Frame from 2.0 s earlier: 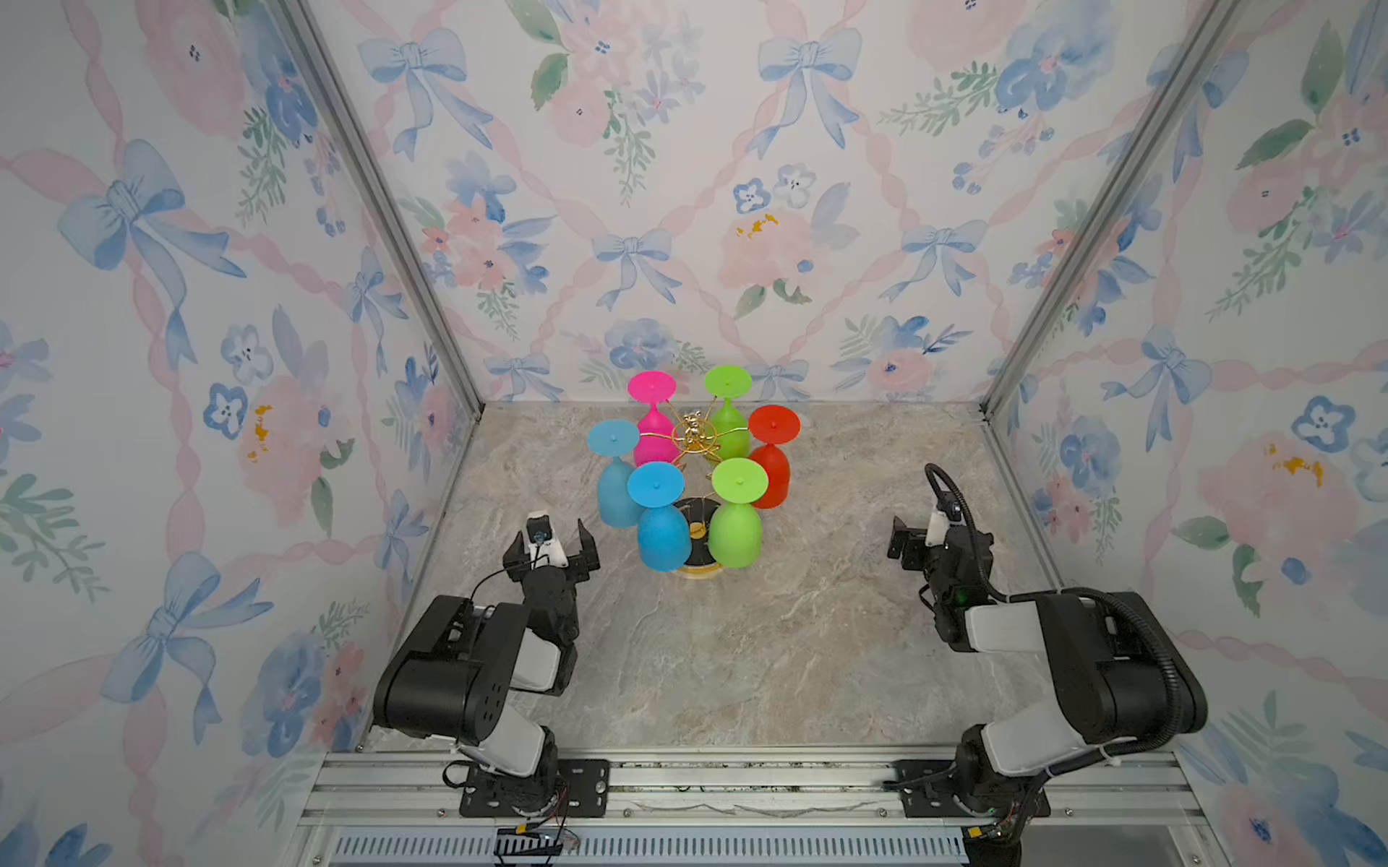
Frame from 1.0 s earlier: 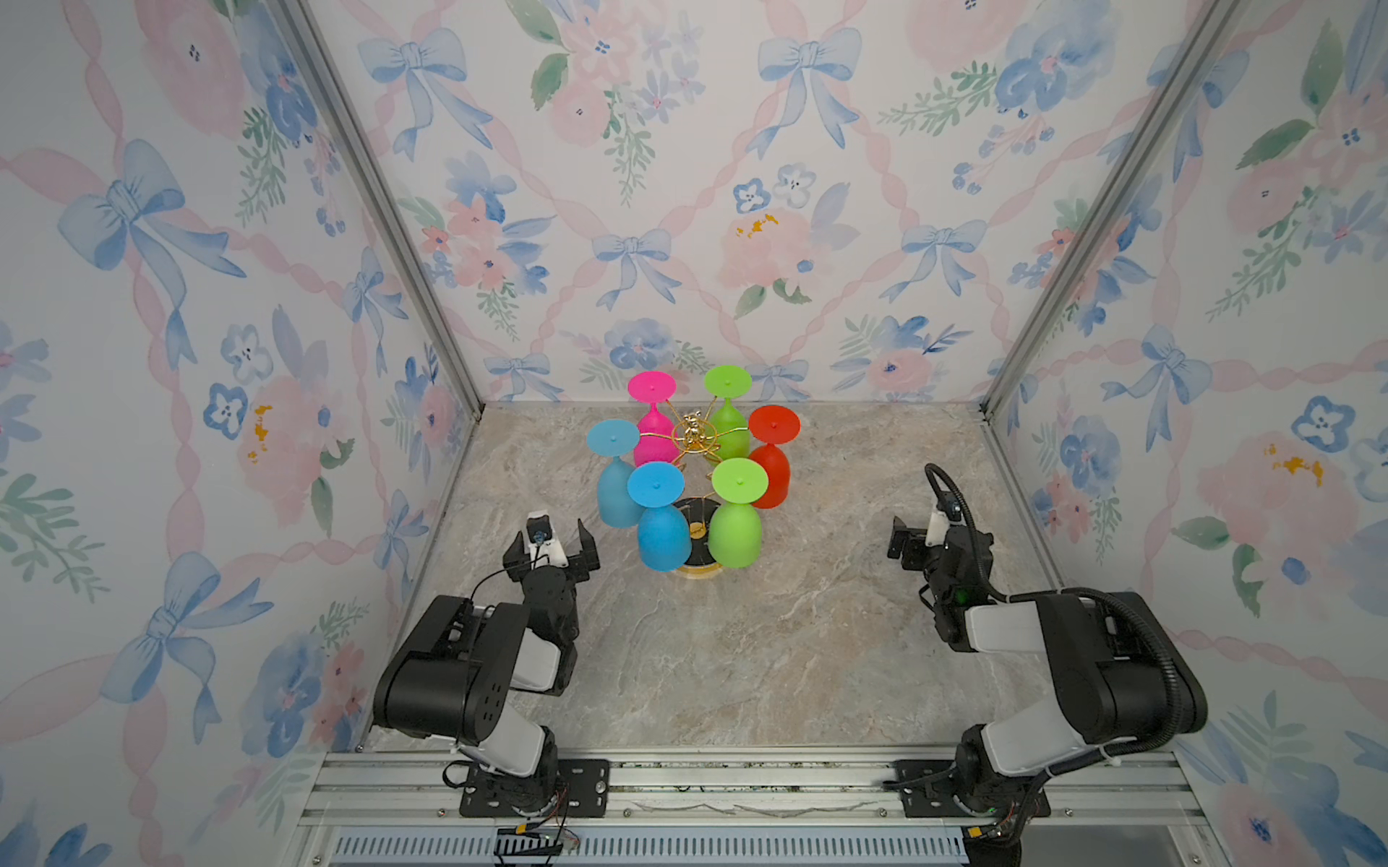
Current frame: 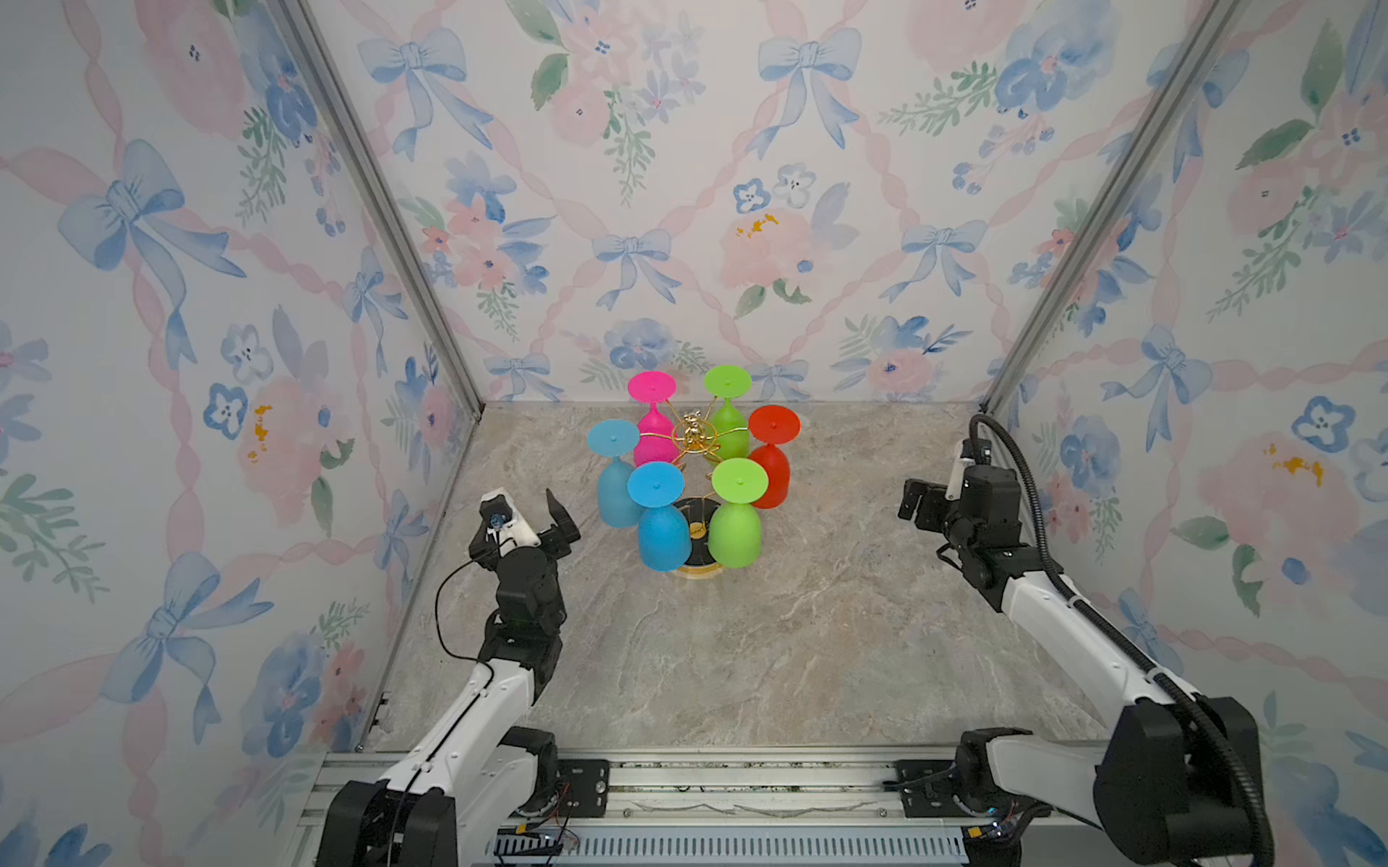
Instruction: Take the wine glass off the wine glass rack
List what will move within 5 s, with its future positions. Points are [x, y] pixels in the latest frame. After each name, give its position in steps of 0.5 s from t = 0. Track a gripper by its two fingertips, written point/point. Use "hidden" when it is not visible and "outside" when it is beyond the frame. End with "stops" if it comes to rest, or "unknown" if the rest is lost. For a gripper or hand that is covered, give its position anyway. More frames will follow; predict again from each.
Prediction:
green wine glass: [737, 514] [737, 514] [737, 514] [737, 514] [737, 514] [738, 512] [739, 506] [735, 499] [725, 488] stops
robot's left gripper: [489, 516]/[548, 492] [488, 482]/[553, 462] [535, 484]/[600, 490] [563, 513]/[623, 537] stops
robot's right gripper: [906, 484]/[963, 494] [885, 488]/[928, 502] [833, 490]/[857, 500] [785, 484]/[801, 494] [760, 476]/[770, 484] [755, 473]/[761, 478] [755, 475]/[757, 477] [754, 471]/[755, 472] [748, 456]/[749, 457] [744, 457]/[744, 458] [735, 462]/[736, 463]

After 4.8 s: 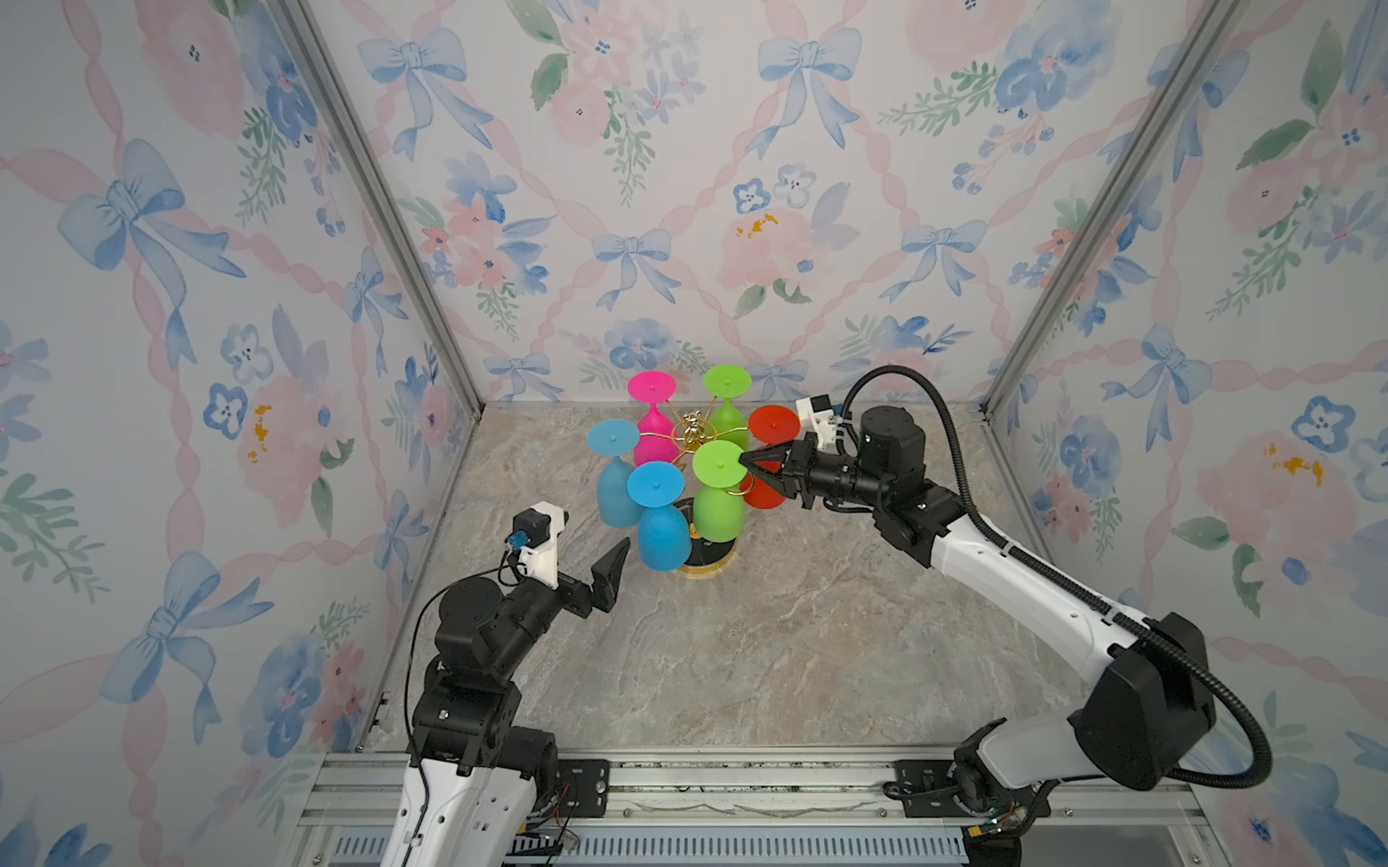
green wine glass: [718, 492] [722, 500] [727, 508] [747, 515] [780, 528] [797, 540] [802, 548] [811, 552] [817, 555] [806, 557] [794, 559]
robot's left gripper: [567, 516]/[626, 540] [567, 516]/[626, 541] [566, 516]/[625, 541] [566, 517]/[625, 540] [580, 513]/[633, 537] [632, 548]/[665, 580] [681, 582]/[707, 618] [747, 597]/[764, 636] [770, 590]/[781, 621] [779, 594]/[786, 617] [784, 599]/[786, 609]
robot's right gripper: [740, 459]/[741, 460] [732, 465]/[732, 465] [732, 480]/[733, 480] [754, 494]/[755, 494] [794, 519]/[795, 518] [812, 554]/[813, 552] [811, 566]/[812, 564] [834, 579]/[835, 578] [834, 586]/[835, 584] [822, 586]/[823, 585] [816, 587]/[817, 585]

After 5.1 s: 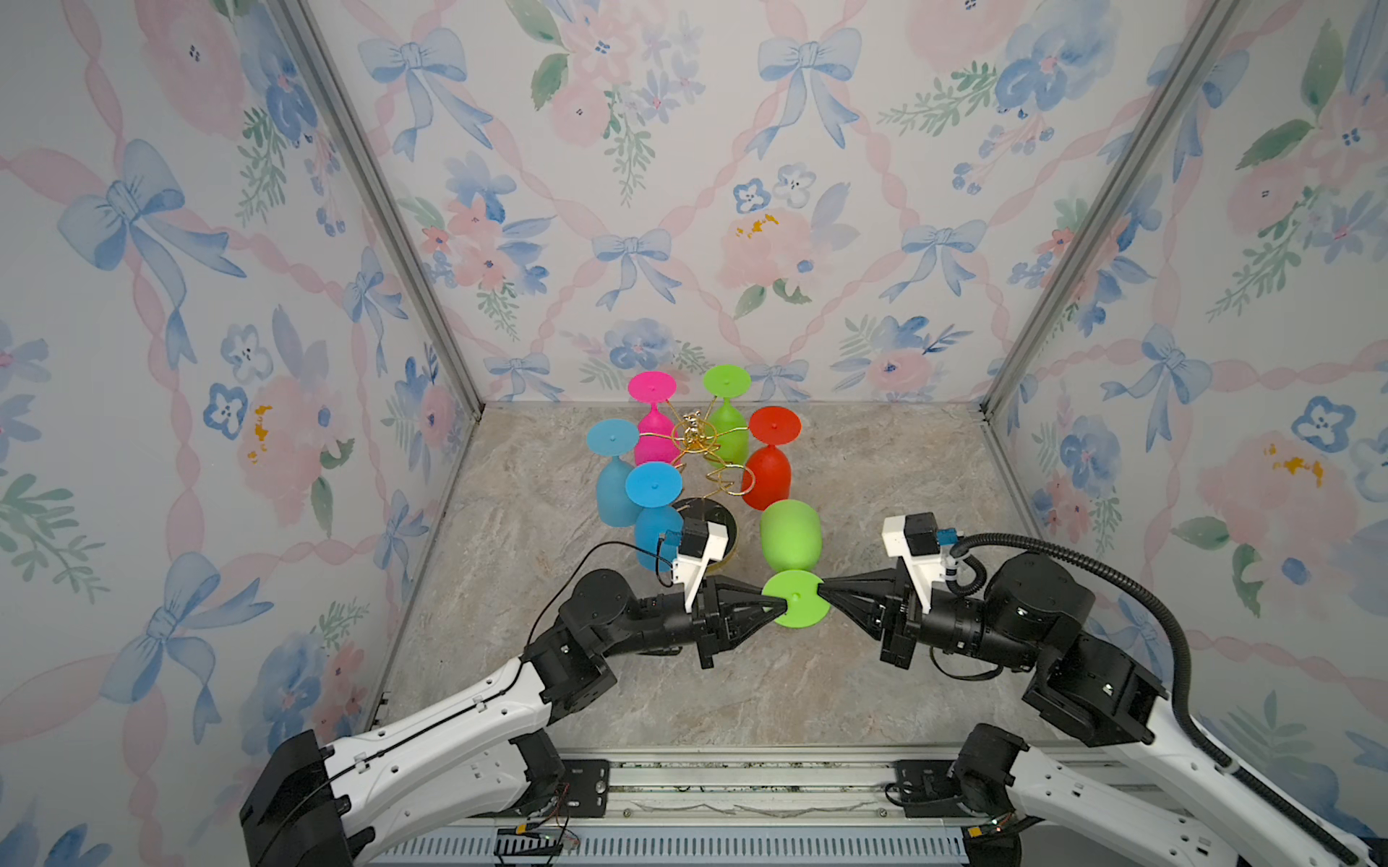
green wine glass: [792, 559] [796, 562] [807, 580] [816, 580] [815, 574] [810, 576] stops
robot's left gripper: [784, 600]/[786, 607] [784, 604]/[784, 607] [786, 615]/[786, 618] [821, 650]/[821, 653] [814, 652]/[814, 655] [787, 643]/[786, 645] [778, 633]/[778, 634] [776, 629]/[775, 631] stops
robot's right gripper: [816, 587]/[816, 586] [822, 598]/[825, 585] [850, 594]/[865, 562] [882, 538]/[927, 532] [879, 514]/[914, 529] [867, 529]/[898, 541] [840, 538]/[863, 544] [836, 544]/[854, 548] [833, 553]/[846, 556] stops

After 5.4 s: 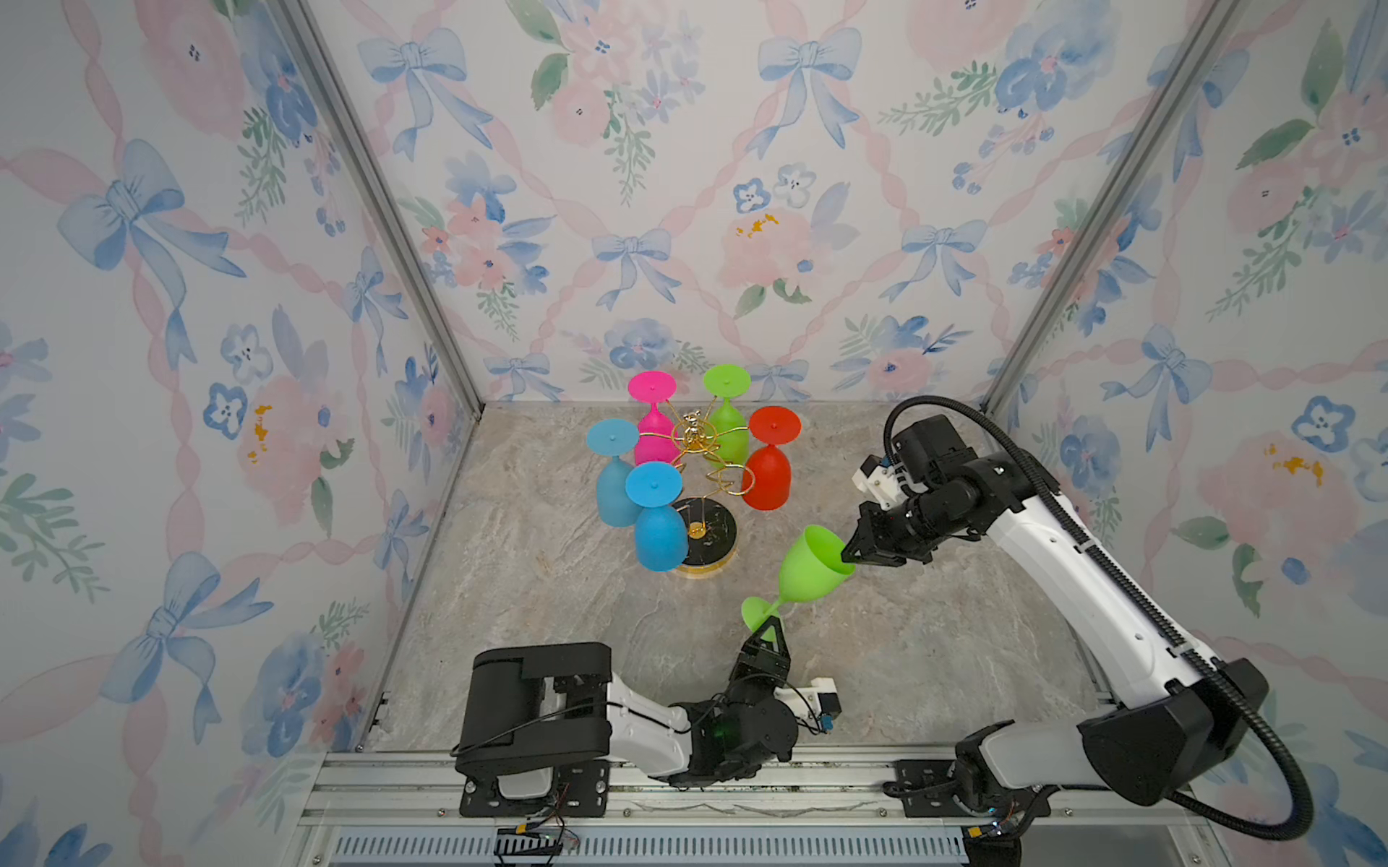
green wine glass: [802, 574] [826, 542] [861, 518] [870, 477] [853, 463] [835, 446] stops
robot's left gripper: [777, 619]/[769, 635] [795, 610]/[797, 640] [766, 544]/[800, 590] [667, 537]/[716, 571] [604, 553]/[657, 575] [555, 550]/[619, 559] [538, 548]/[605, 550] [502, 540]/[567, 528] [479, 540]/[541, 523] [487, 537]/[549, 522] [490, 537]/[552, 523]
robot's right gripper: [845, 557]/[847, 557] [871, 526]/[873, 526] [900, 500]/[901, 500] [906, 460]/[908, 460] [884, 438]/[886, 438] [861, 425]/[862, 425] [854, 422]/[856, 422] [857, 426]/[858, 426] [855, 425]/[862, 426] [846, 425]/[864, 425] [856, 410]/[886, 412]

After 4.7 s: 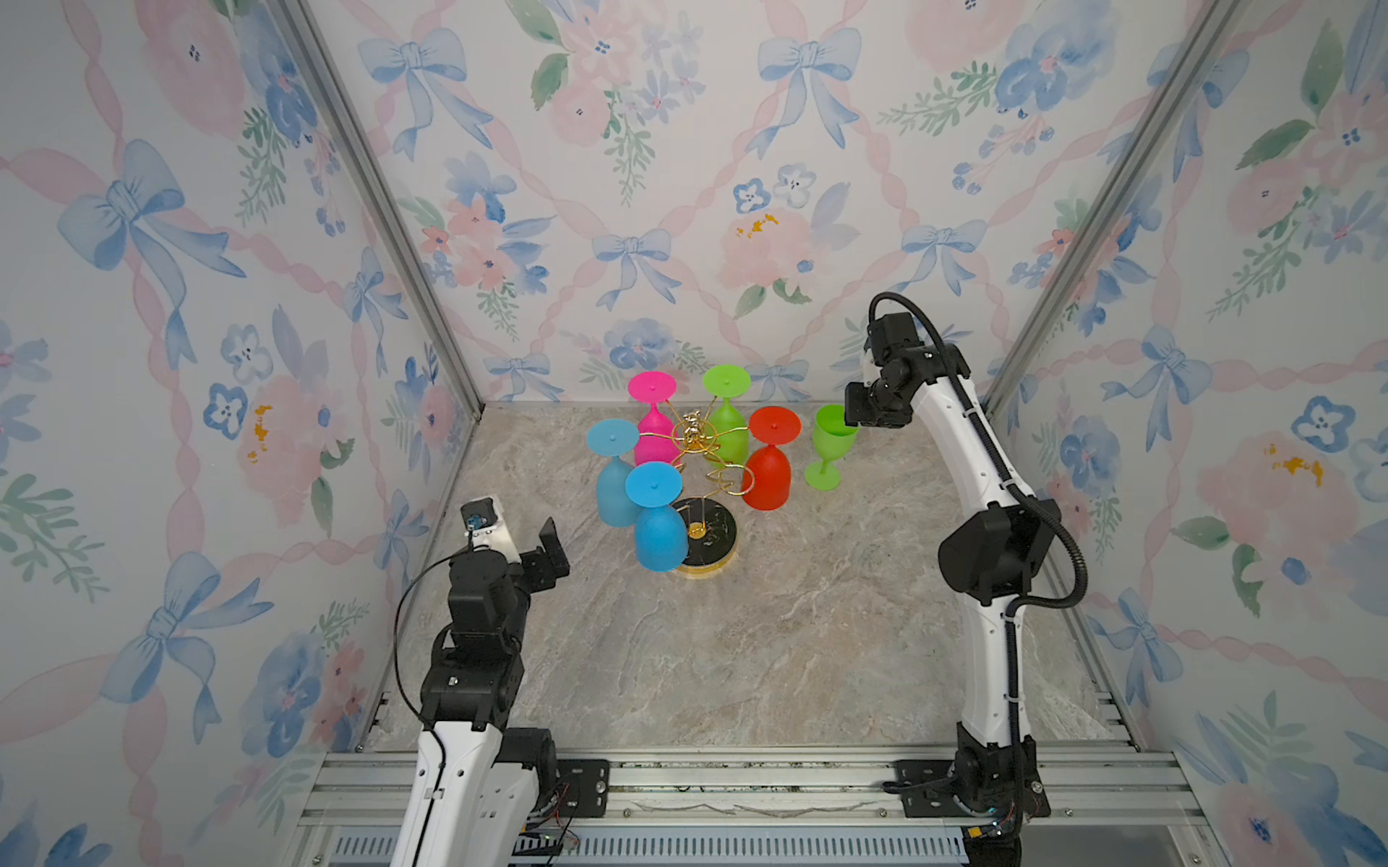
robot's right gripper: [847, 416]/[875, 417] [846, 421]/[868, 430] [815, 408]/[827, 422] [801, 410]/[810, 422] [788, 419]/[796, 429] [788, 418]/[792, 423] [788, 412]/[788, 414] [782, 413]/[783, 414] [768, 420]/[768, 421] [761, 430]/[762, 431] [778, 433]/[779, 433]

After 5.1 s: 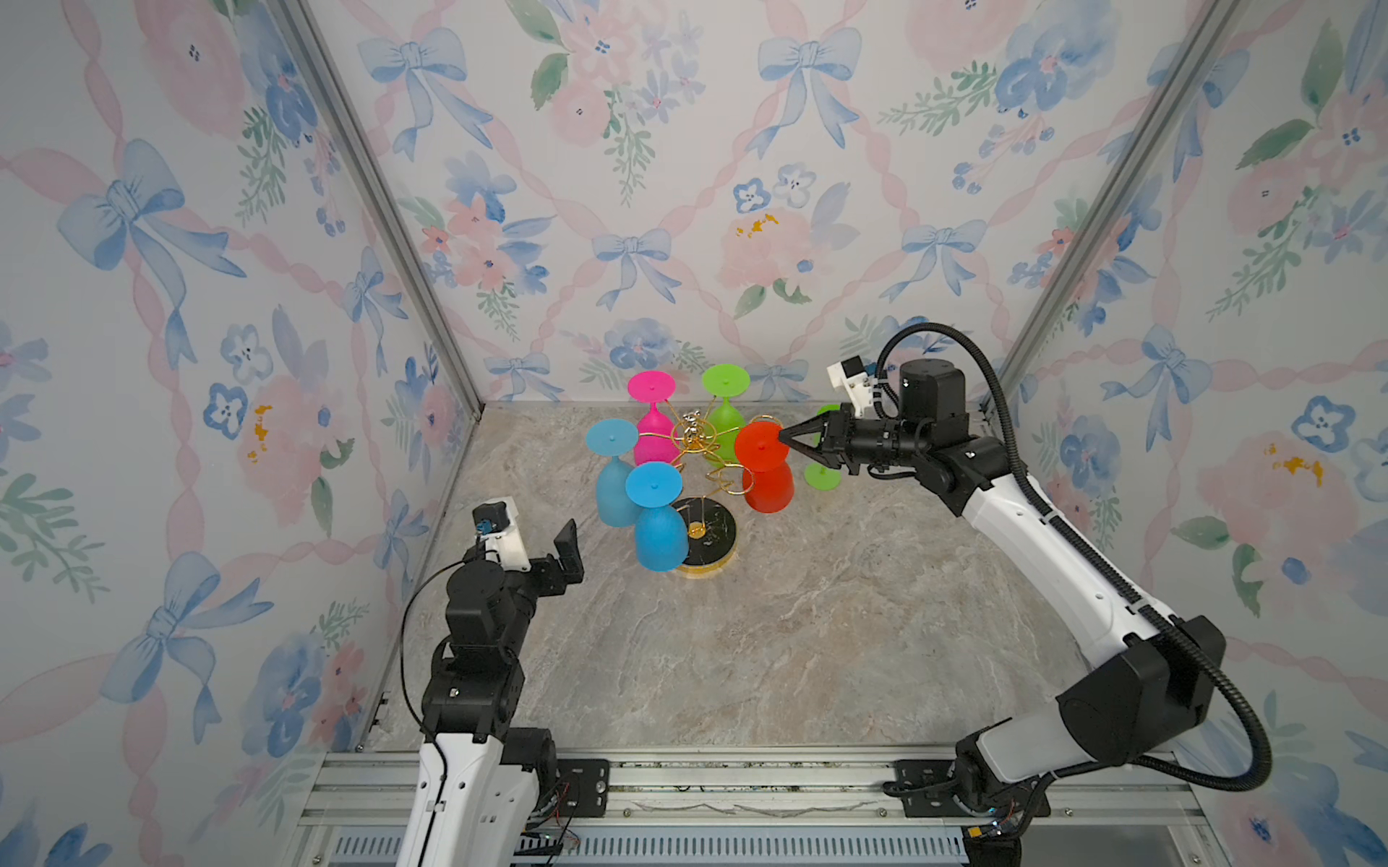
red wine glass: [766, 468] [791, 498] [807, 525] [805, 537] [802, 543] [796, 540] [791, 538] [790, 543] [784, 546] [795, 545] [807, 544]
robot's left gripper: [509, 531]/[572, 524] [539, 525]/[598, 528] [603, 534]/[648, 556] [671, 567]/[711, 599] [735, 569]/[763, 597] [765, 576]/[783, 593] [771, 577]/[784, 590] [777, 583]/[782, 588] [784, 588]/[785, 589] [794, 598]/[796, 599] [801, 606]/[802, 609]
robot's right gripper: [781, 436]/[782, 437] [810, 473]/[810, 473] [821, 506]/[821, 506] [821, 529]/[822, 528] [813, 546]/[814, 545] [809, 555]/[810, 554] [809, 553]/[809, 552] [811, 563]/[812, 562] [815, 568]/[818, 563] [838, 587]/[856, 559] [868, 526]/[903, 522]

